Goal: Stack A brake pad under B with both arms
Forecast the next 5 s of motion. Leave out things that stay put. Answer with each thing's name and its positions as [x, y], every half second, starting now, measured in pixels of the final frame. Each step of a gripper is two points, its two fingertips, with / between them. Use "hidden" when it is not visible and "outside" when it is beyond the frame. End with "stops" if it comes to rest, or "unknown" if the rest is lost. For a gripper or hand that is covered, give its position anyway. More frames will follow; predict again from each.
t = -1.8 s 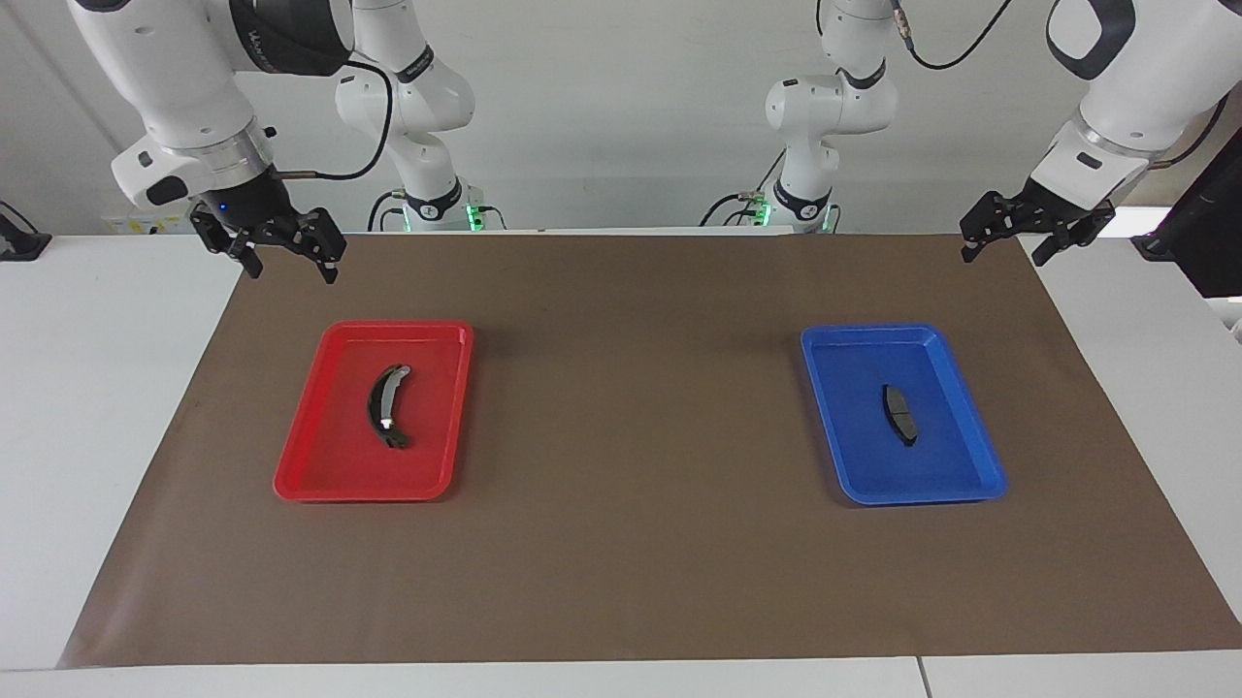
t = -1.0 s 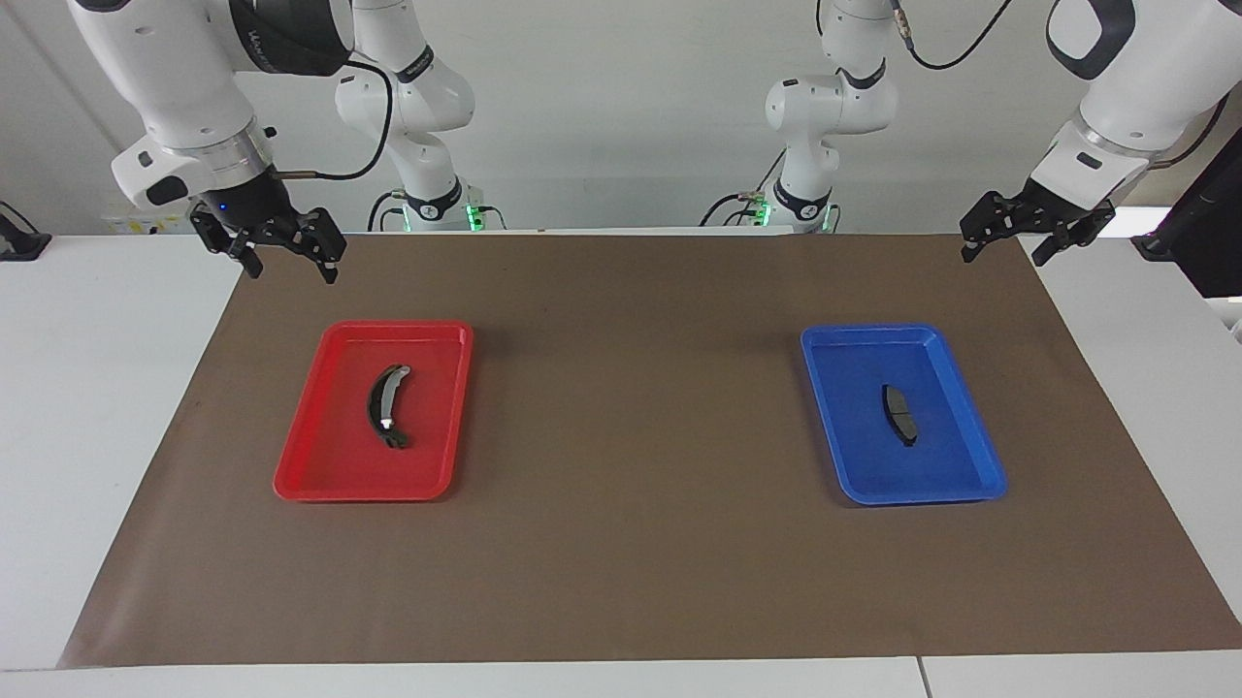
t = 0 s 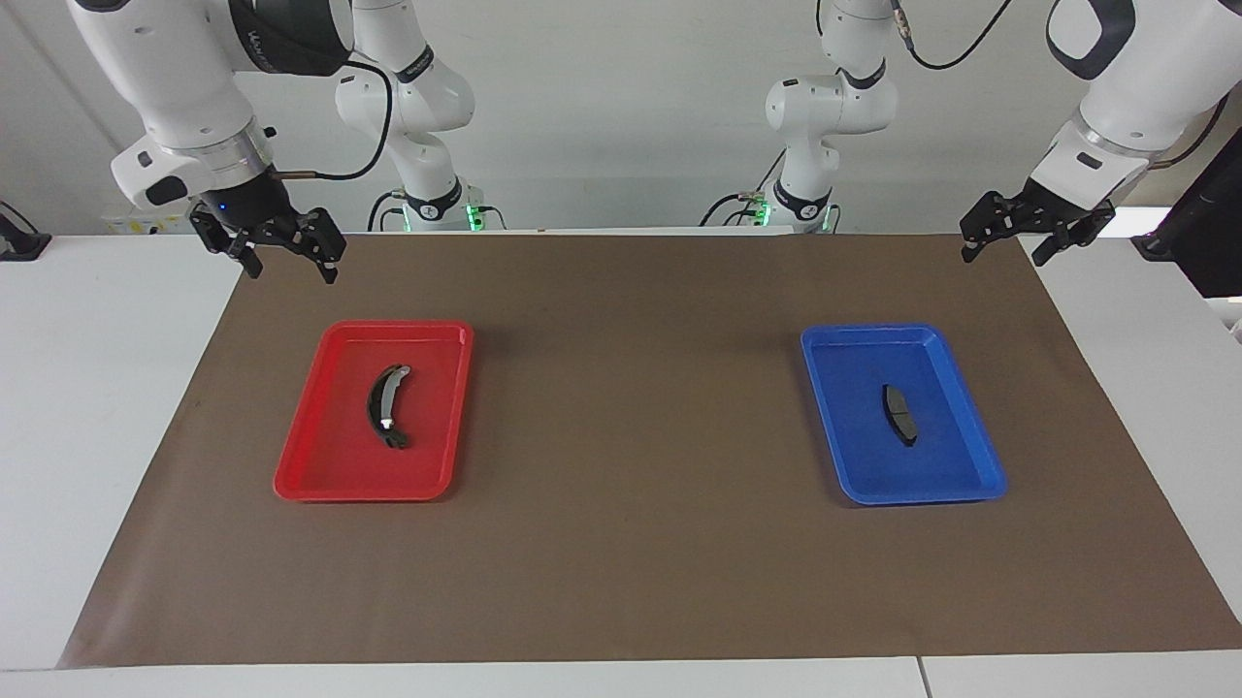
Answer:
small dark flat brake pad: [900, 413] [900, 413] [900, 413] [900, 413] [900, 413] [900, 413] [900, 413] [903, 414] [819, 409] [724, 412] [678, 408]
robot's left gripper: [972, 256]/[1038, 258] [972, 256]/[1038, 258] [971, 264]/[1037, 266] [942, 314]/[1004, 317] [897, 382]/[952, 384] [883, 407]/[934, 407] [882, 415]/[923, 415] [893, 417]/[916, 417] [819, 411]/[844, 414] [704, 410]/[727, 412] [657, 406]/[678, 406]
robot's right gripper: [258, 273]/[328, 278] [258, 273]/[328, 278] [258, 273]/[328, 278] [260, 274]/[329, 279] [302, 325]/[364, 326] [349, 394]/[405, 392] [357, 406]/[410, 402] [359, 408]/[408, 404] [369, 408]/[402, 405] [371, 403]/[395, 401] [362, 392]/[387, 390]

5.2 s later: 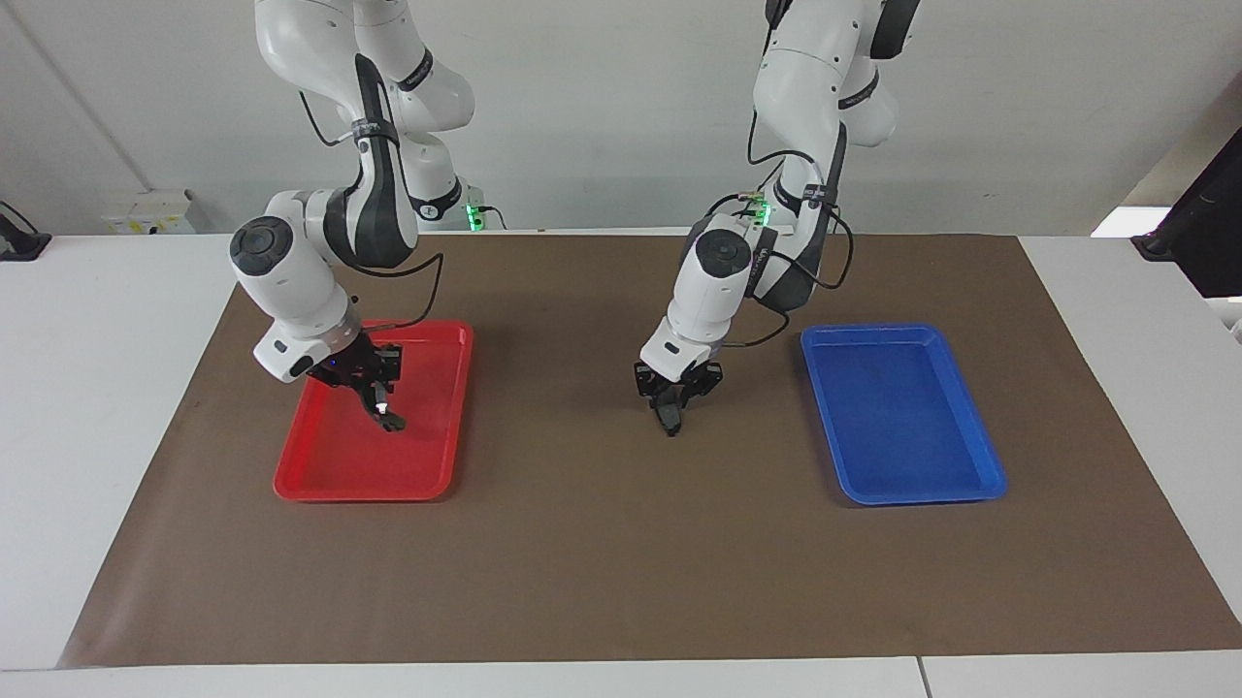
curved black and grey brake shoe: [380, 394] [397, 396] [505, 397] [606, 413] [655, 411] [666, 416] stops
robot's left gripper: [653, 405]/[679, 404] [716, 398]/[768, 394] [893, 345]/[950, 349] [951, 271]/[1014, 276] [973, 253]/[1036, 258] stops
robot's right gripper: [364, 392]/[389, 389] [377, 394]/[402, 390] [481, 398]/[506, 390] [581, 412]/[605, 408] [627, 409]/[651, 407] [641, 418]/[664, 416] [645, 414]/[669, 411] [644, 413]/[667, 411] [643, 410]/[666, 407] [626, 405]/[677, 399] [526, 399]/[587, 401]

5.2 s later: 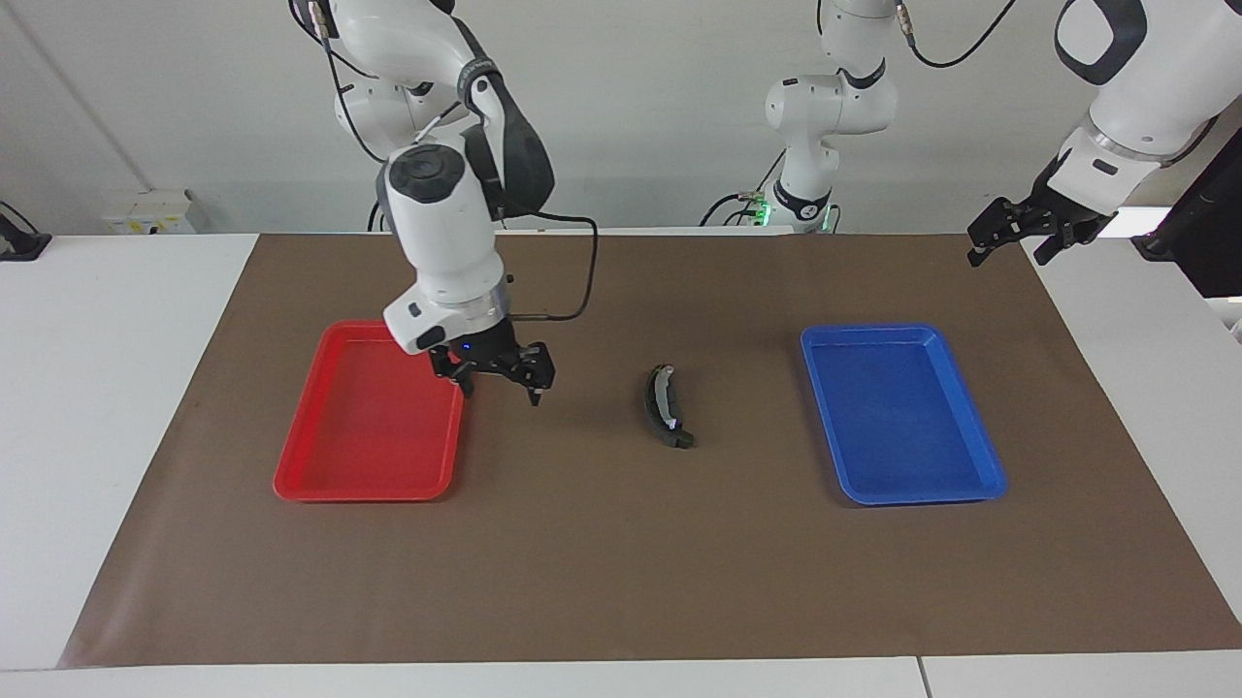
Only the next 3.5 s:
robot's right gripper: [470, 394]/[532, 402] [331, 364]/[393, 378] [248, 288]/[316, 298] [261, 259]/[328, 268] [259, 259]/[326, 268] [255, 251]/[325, 258] stops

